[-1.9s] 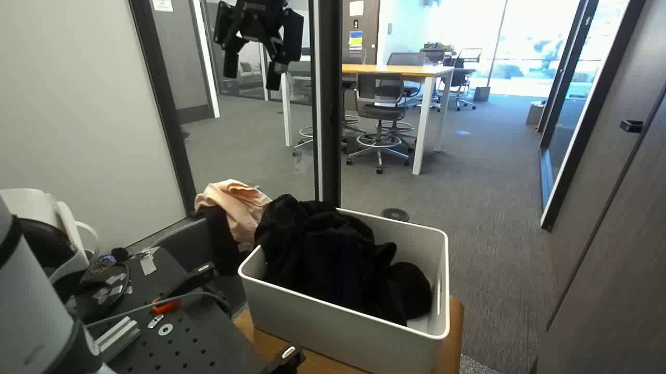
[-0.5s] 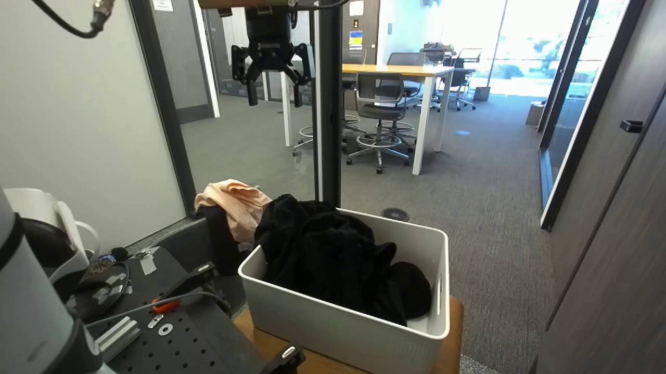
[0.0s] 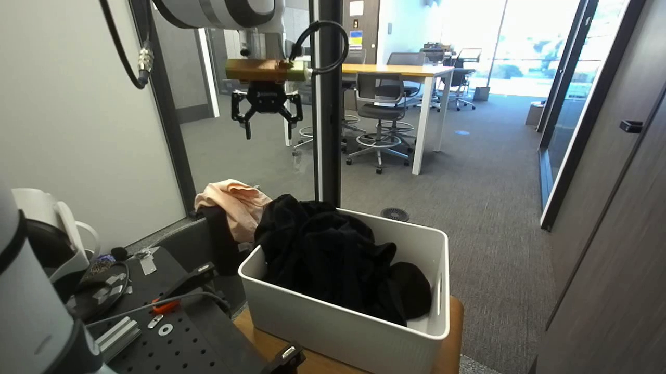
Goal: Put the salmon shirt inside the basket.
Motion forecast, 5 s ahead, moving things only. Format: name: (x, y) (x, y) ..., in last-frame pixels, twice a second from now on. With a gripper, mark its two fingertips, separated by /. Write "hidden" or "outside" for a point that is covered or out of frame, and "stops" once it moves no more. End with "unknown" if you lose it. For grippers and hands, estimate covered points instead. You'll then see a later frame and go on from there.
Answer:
gripper: (289, 138)/(251, 139) (267, 163)/(233, 165) (254, 185)/(225, 190) (255, 200)/(230, 207) (243, 196)/(219, 201) (236, 197)/(210, 200) (235, 197)/(209, 198) (235, 197)/(209, 197) (232, 198)/(210, 199) (226, 200)/(219, 200) (224, 201)/(221, 201)

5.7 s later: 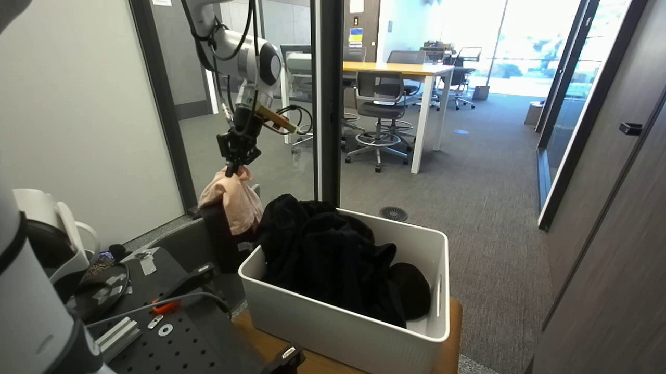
salmon shirt: (234, 201) (262, 168) (295, 140) (336, 134) (357, 146) (371, 174) (378, 221) (381, 259) (380, 276) (383, 282) (388, 285)
gripper: (233, 178)/(231, 177) (259, 135)/(257, 134) (298, 85)/(295, 84) (328, 65)/(324, 64) (352, 82)/(349, 81) (370, 122)/(367, 121) (388, 179)/(386, 177) (382, 226)/(381, 225) (379, 257)/(378, 255) (381, 267)/(379, 261) (375, 259)/(365, 241)

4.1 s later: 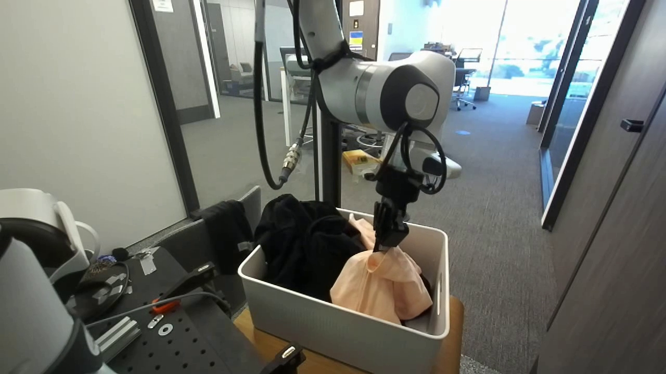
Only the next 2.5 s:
salmon shirt: (380, 280) (385, 283) (389, 286) stops
gripper: (379, 261)/(379, 260) (382, 267)/(378, 258) (371, 246)/(358, 226) (344, 173)/(321, 159) (310, 107)/(279, 98) (289, 93)/(255, 86)

